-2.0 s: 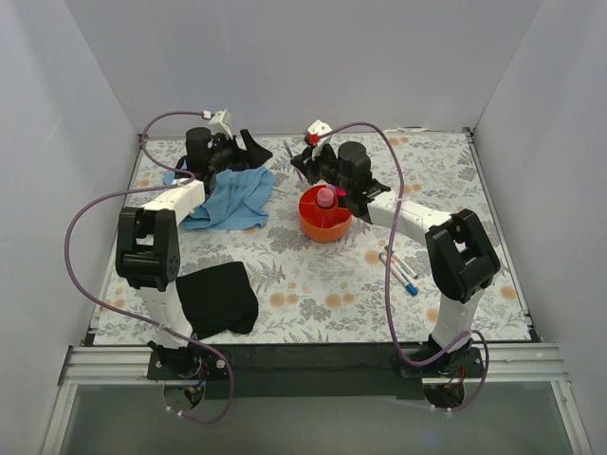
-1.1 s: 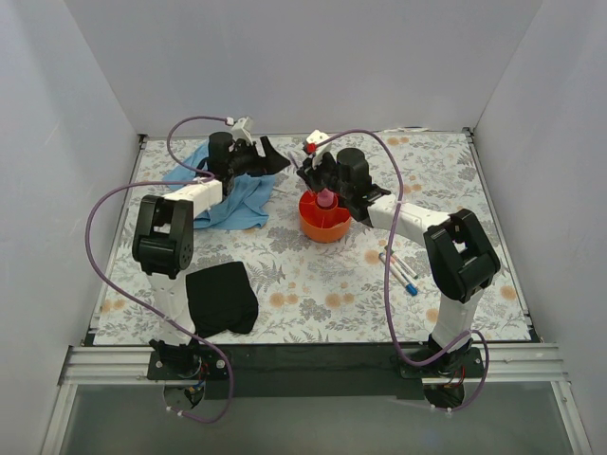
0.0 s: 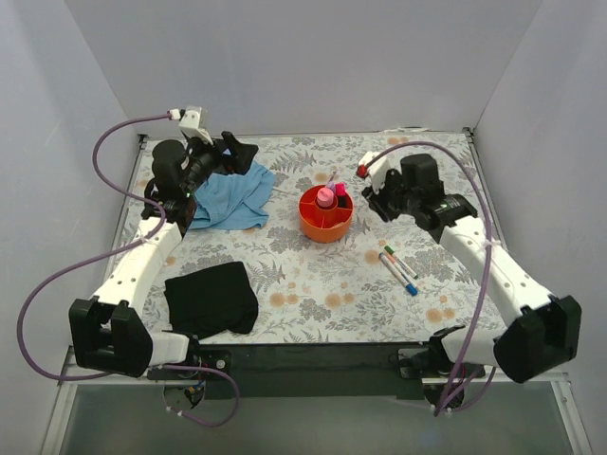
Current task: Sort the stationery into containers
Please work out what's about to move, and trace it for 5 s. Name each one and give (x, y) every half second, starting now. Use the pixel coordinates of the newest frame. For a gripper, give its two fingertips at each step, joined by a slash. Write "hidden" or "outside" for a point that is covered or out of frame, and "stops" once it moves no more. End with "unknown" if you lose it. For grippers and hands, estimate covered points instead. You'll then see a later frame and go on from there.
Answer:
blue-capped marker: (398, 274) (398, 274) (398, 274) (398, 274) (398, 274) (396, 276) (394, 279) (392, 280) (385, 281) (335, 179) (314, 160)
robot's left gripper: (230, 141)/(256, 145) (232, 171)/(257, 174) (333, 212)/(333, 238) (378, 259)/(368, 282) (407, 272)/(402, 282) (410, 277)/(406, 286) (404, 283)/(401, 289) (400, 283)/(397, 289) (397, 285)/(395, 288) (342, 175)/(343, 179) (320, 150)/(322, 152)
robot's right gripper: (370, 207)/(377, 198) (389, 270)/(392, 265) (412, 254)/(417, 249) (459, 219)/(481, 216) (462, 224)/(484, 223) (462, 226)/(483, 225) (461, 229)/(480, 227) (460, 227)/(478, 226) (464, 222)/(481, 221) (466, 216)/(483, 216) (462, 219)/(476, 220)

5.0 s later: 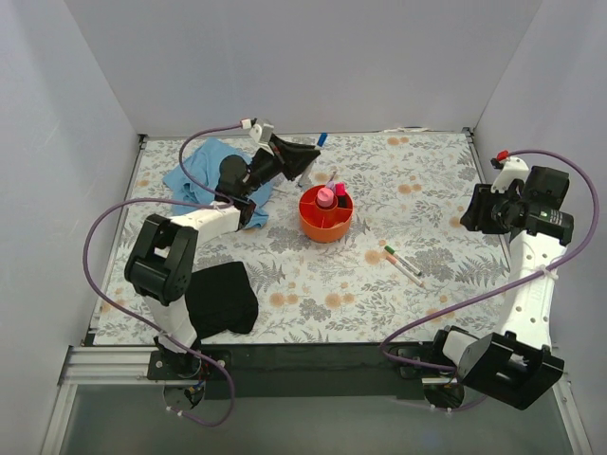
blue-capped marker: (312, 159) (307, 173) (307, 186) (309, 201) (308, 217) (304, 211) stops
green-capped marker: (403, 261) (403, 261) (403, 261) (403, 261) (403, 261) (403, 261) (403, 261) (403, 261) (401, 254) (352, 212) (315, 198)
robot's left gripper: (317, 148)/(320, 150) (310, 162)/(312, 163) (311, 173)/(313, 174) (311, 190)/(315, 191) (299, 168)/(312, 174) (226, 128)/(251, 135) (225, 151)/(250, 157) (225, 156)/(249, 161) (224, 157)/(248, 162) (226, 159)/(249, 163) (229, 159)/(252, 161)
robot's right gripper: (462, 219)/(476, 220) (466, 223)/(480, 223) (467, 224)/(482, 224) (465, 224)/(480, 224) (447, 225)/(461, 223) (407, 260)/(416, 254) (398, 254)/(406, 249) (395, 254)/(402, 250) (397, 250)/(397, 250) (347, 197)/(347, 197) (310, 188)/(310, 188)

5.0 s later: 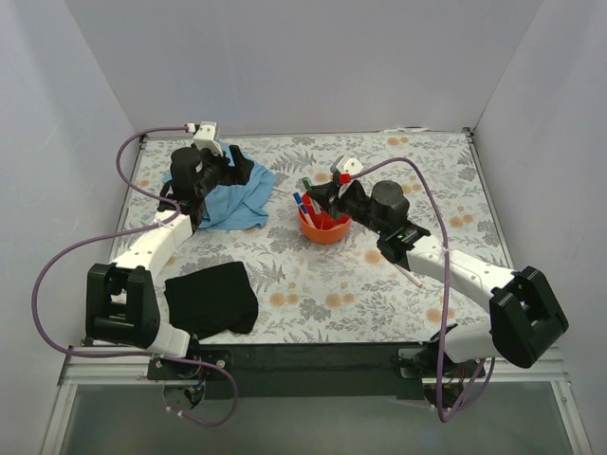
green-capped marker: (312, 197) (308, 207) stops
orange-capped marker: (404, 270) (404, 270) (404, 270) (404, 270) (404, 270) (404, 270) (404, 270) (404, 270) (398, 258) (349, 182) (312, 199)
robot's left gripper: (229, 159)/(252, 161) (229, 160)/(252, 162) (229, 161)/(253, 164) (228, 157)/(251, 160) (220, 157)/(245, 159) (220, 158)/(246, 160) (220, 161)/(246, 163) (220, 161)/(246, 163) (220, 164)/(246, 166) (217, 160)/(242, 161) (214, 160)/(239, 161)
robot's right gripper: (309, 188)/(309, 188) (303, 199)/(303, 199) (304, 202)/(305, 201) (314, 201)/(322, 190) (373, 249)/(381, 234) (388, 278)/(393, 265) (395, 269)/(403, 257) (394, 265)/(398, 257) (391, 249)/(391, 249) (340, 170)/(340, 170) (305, 187)/(305, 187)

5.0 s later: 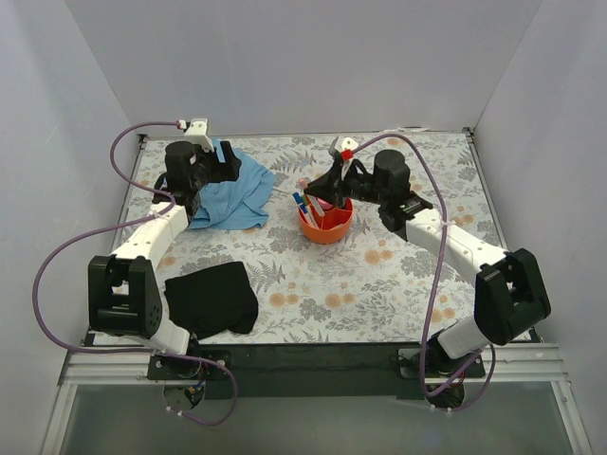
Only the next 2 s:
orange-capped marker: (312, 199) (305, 203) (306, 212) stops
robot's left gripper: (214, 160)/(239, 161) (214, 163)/(238, 164) (214, 166)/(239, 166) (211, 164)/(239, 164) (183, 143)/(218, 147)
robot's right gripper: (306, 186)/(306, 186) (296, 189)/(296, 189) (298, 198)/(298, 197) (297, 206)/(307, 185) (328, 173)/(353, 152)

